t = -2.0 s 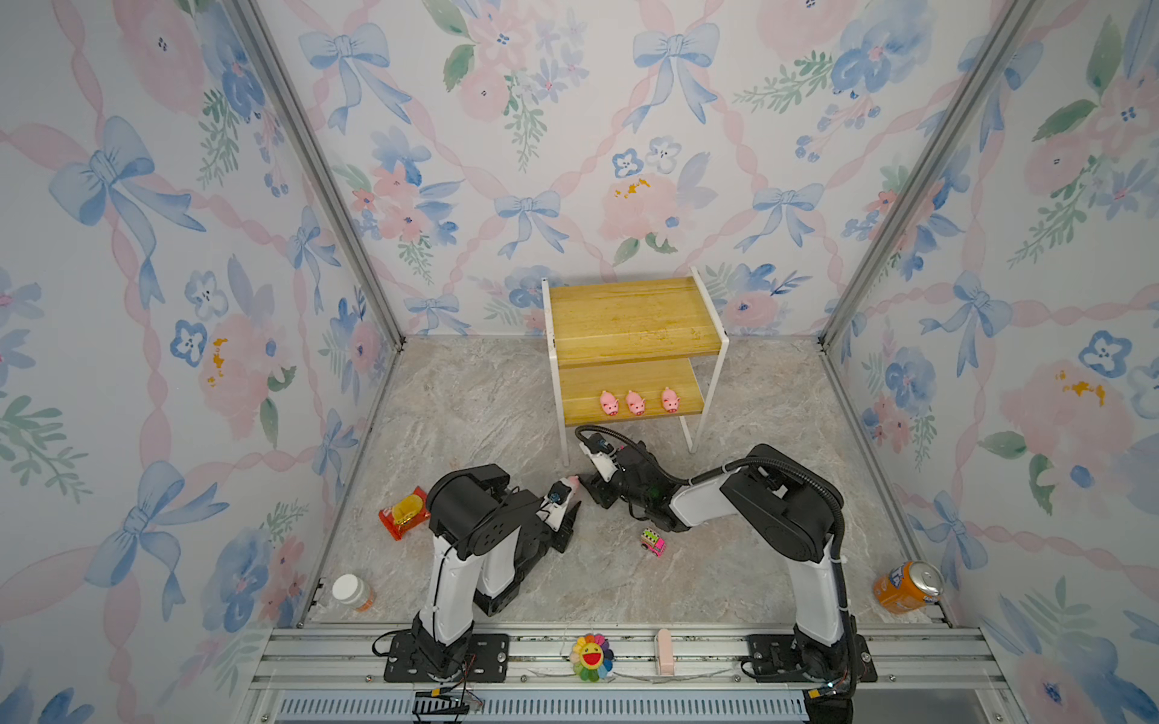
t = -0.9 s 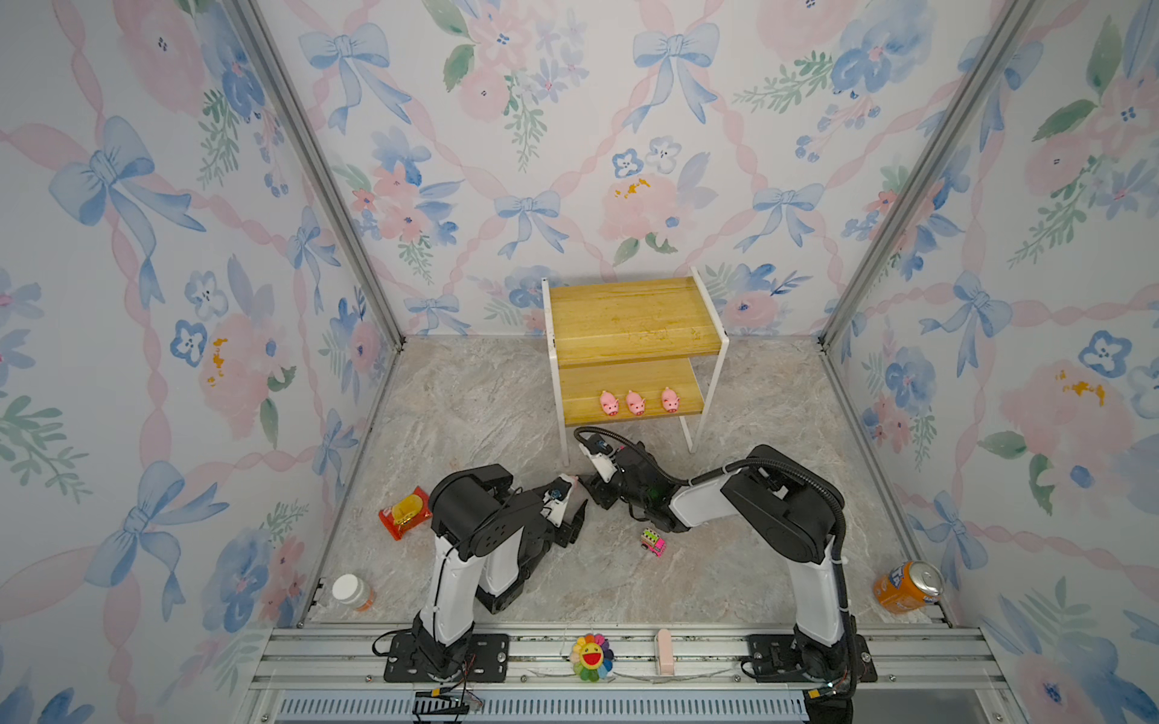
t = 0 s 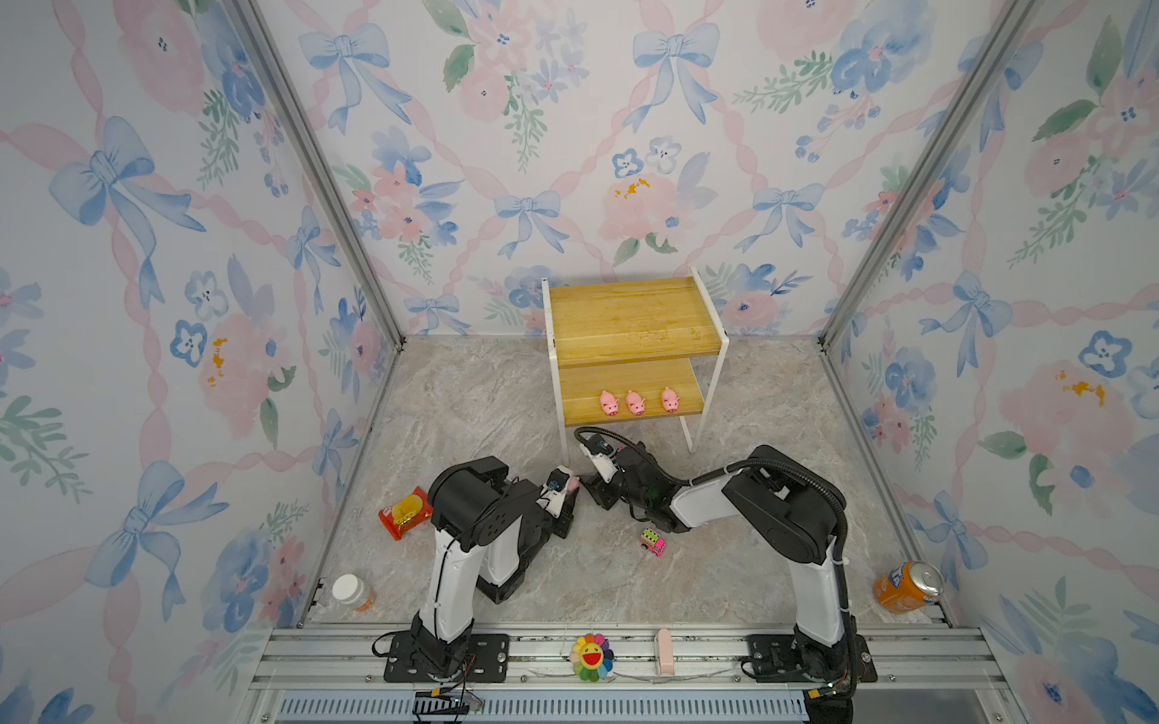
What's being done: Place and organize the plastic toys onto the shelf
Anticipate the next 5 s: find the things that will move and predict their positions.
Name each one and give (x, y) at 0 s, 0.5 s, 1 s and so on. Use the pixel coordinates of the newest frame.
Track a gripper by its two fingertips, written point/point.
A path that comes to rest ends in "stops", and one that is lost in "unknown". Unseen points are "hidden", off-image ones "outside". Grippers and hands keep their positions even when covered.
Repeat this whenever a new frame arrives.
pink toy pig: (570, 483) (570, 483) (572, 485) (579, 483) (598, 474) (628, 460) hidden hidden hidden hidden hidden
robot's left gripper: (565, 483)/(579, 492) (566, 486)/(577, 493) (568, 488)/(577, 494) (575, 490)/(582, 494) (599, 475)/(607, 479) (624, 454)/(633, 459) (611, 429)/(623, 432) (589, 418)/(601, 419) (589, 407)/(601, 407) stops
robot's right gripper: (578, 480)/(593, 465) (582, 484)/(597, 469) (593, 497)/(608, 481) (610, 495)/(626, 477) (653, 489)/(671, 471) (676, 498)/(697, 482) (682, 501)/(703, 487) stops

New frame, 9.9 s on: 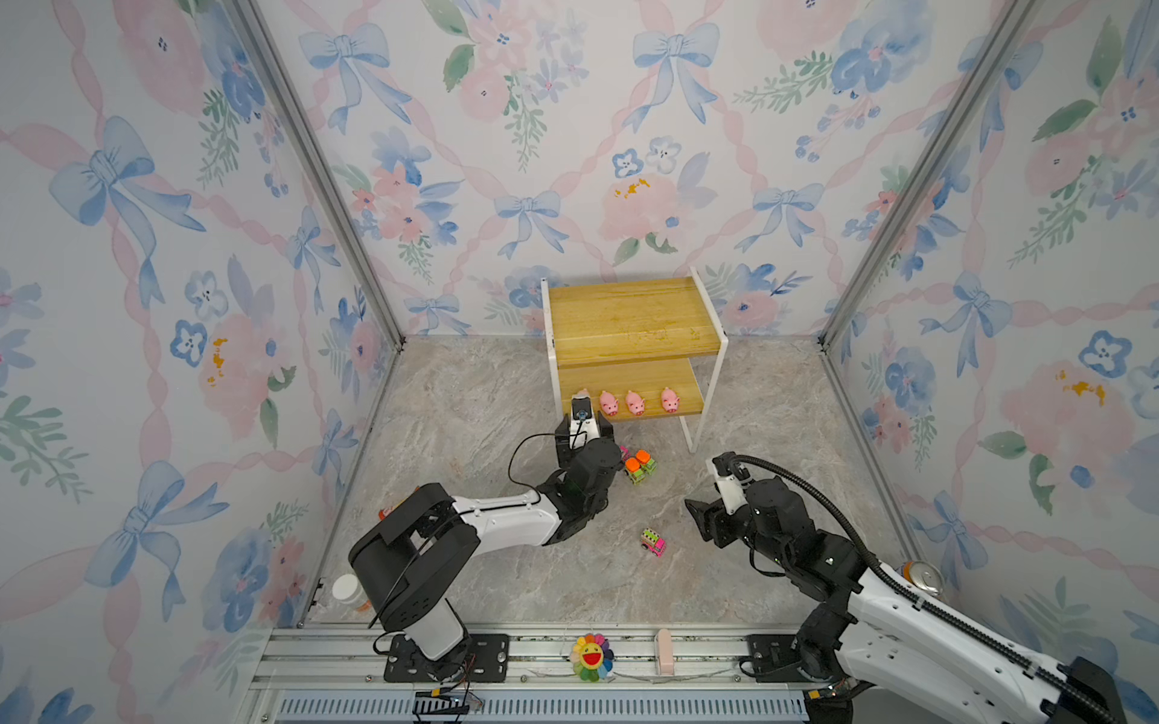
robot's left gripper: (568, 416)/(598, 413) (571, 419)/(601, 416) (566, 449)/(596, 448) (549, 469)/(579, 466) (518, 475)/(556, 470) (519, 478)/(558, 479) stops
robot's right gripper: (687, 502)/(715, 487) (686, 502)/(715, 487) (686, 502)/(716, 486) (685, 503)/(715, 487) (670, 528)/(697, 510) (649, 549)/(670, 526) (640, 550)/(659, 528) (642, 536)/(650, 527) (640, 539)/(654, 524) (643, 547)/(656, 533) (644, 549)/(653, 539)

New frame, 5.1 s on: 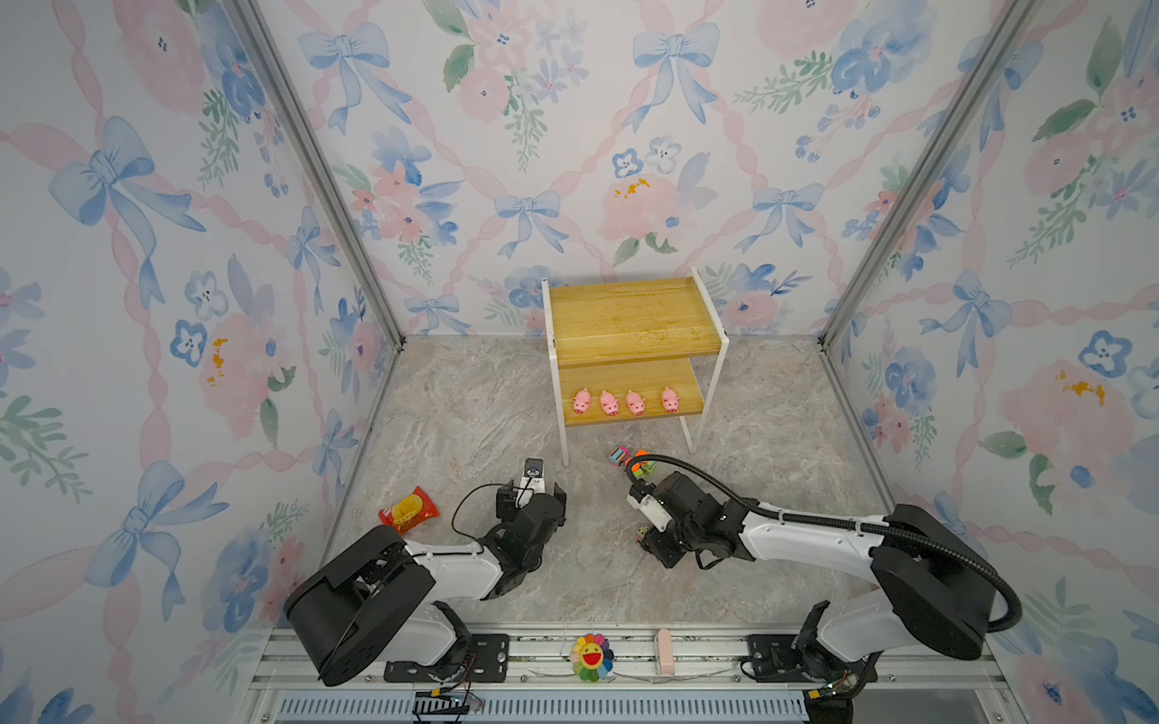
pink and green toy truck: (650, 538) (648, 516) (674, 443) (681, 314) (684, 310) hidden hidden hidden (685, 320) stops
robot's left gripper: (514, 482)/(555, 485) (513, 483)/(554, 486) (535, 479)/(574, 491) (553, 477)/(590, 495) (559, 476)/(595, 496) (559, 476)/(595, 496) (559, 476)/(595, 496) (559, 476)/(595, 496) (563, 472)/(600, 491) (576, 465)/(613, 485) (594, 453)/(633, 473)
robot's right gripper: (643, 547)/(651, 539) (644, 522)/(652, 516) (665, 447)/(675, 441) (685, 293)/(697, 291) (682, 316)/(694, 315) (679, 318)/(691, 316) (677, 319)/(693, 316) (675, 319)/(695, 315) (693, 329)/(724, 322) (757, 353)/(796, 346) (785, 369)/(827, 365)

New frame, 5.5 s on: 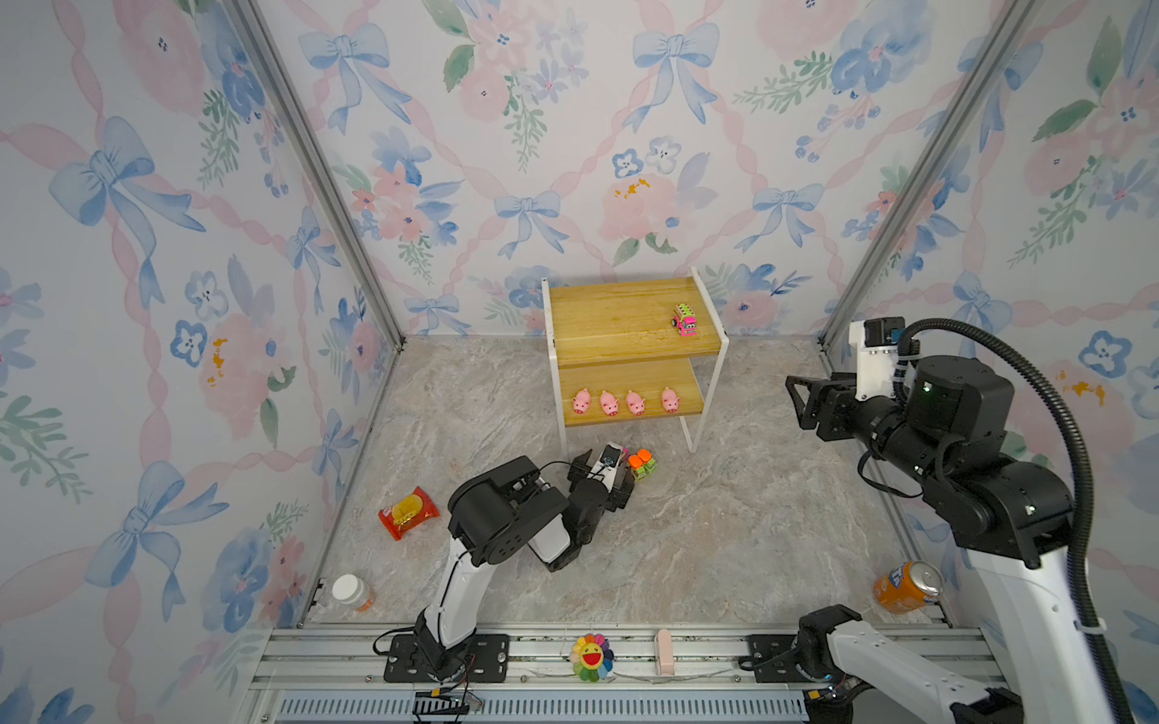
pink and teal toy truck: (619, 454) (619, 454) hidden hidden hidden hidden hidden (612, 476) (618, 499) stops
robot's left gripper: (594, 452)/(630, 468) (598, 449)/(630, 465) (604, 452)/(628, 465) (606, 449)/(634, 464) (606, 447)/(633, 462) (614, 453)/(628, 461) (615, 454)/(627, 461) (605, 473)/(616, 481) (611, 502)/(623, 519) (613, 510)/(624, 527) (600, 505)/(618, 529)
robot's right gripper: (789, 379)/(832, 375) (791, 379)/(834, 376) (791, 379)/(834, 376) (789, 381)/(833, 378) (788, 382)/(832, 379) (791, 382)/(835, 379) (793, 383)/(838, 381) (789, 386)/(833, 383) (732, 428)/(760, 415) (691, 488)/(714, 466) (676, 514)/(700, 488)

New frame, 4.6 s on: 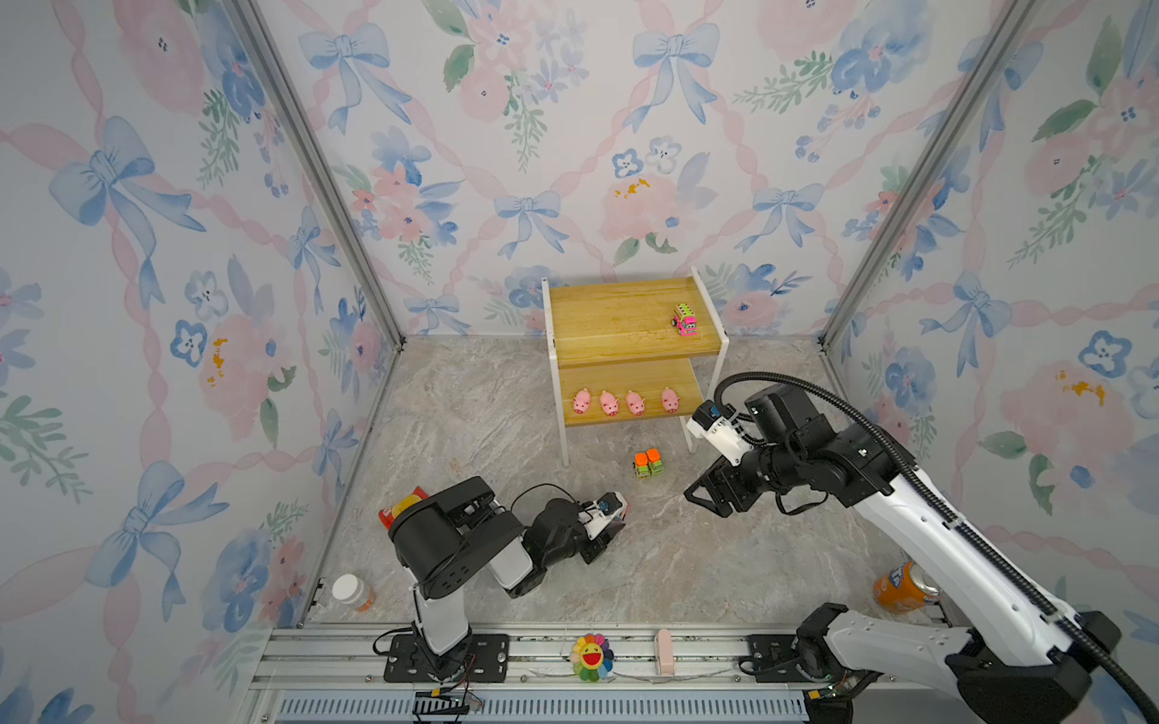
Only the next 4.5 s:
robot's right gripper: (687, 496)/(710, 473) (673, 515)/(697, 488) (672, 517)/(695, 489) (673, 514)/(696, 487) (673, 514)/(696, 490) (668, 532)/(687, 506) (669, 534)/(687, 507) (669, 536)/(686, 509) (663, 540)/(669, 512) (645, 522)/(646, 496)

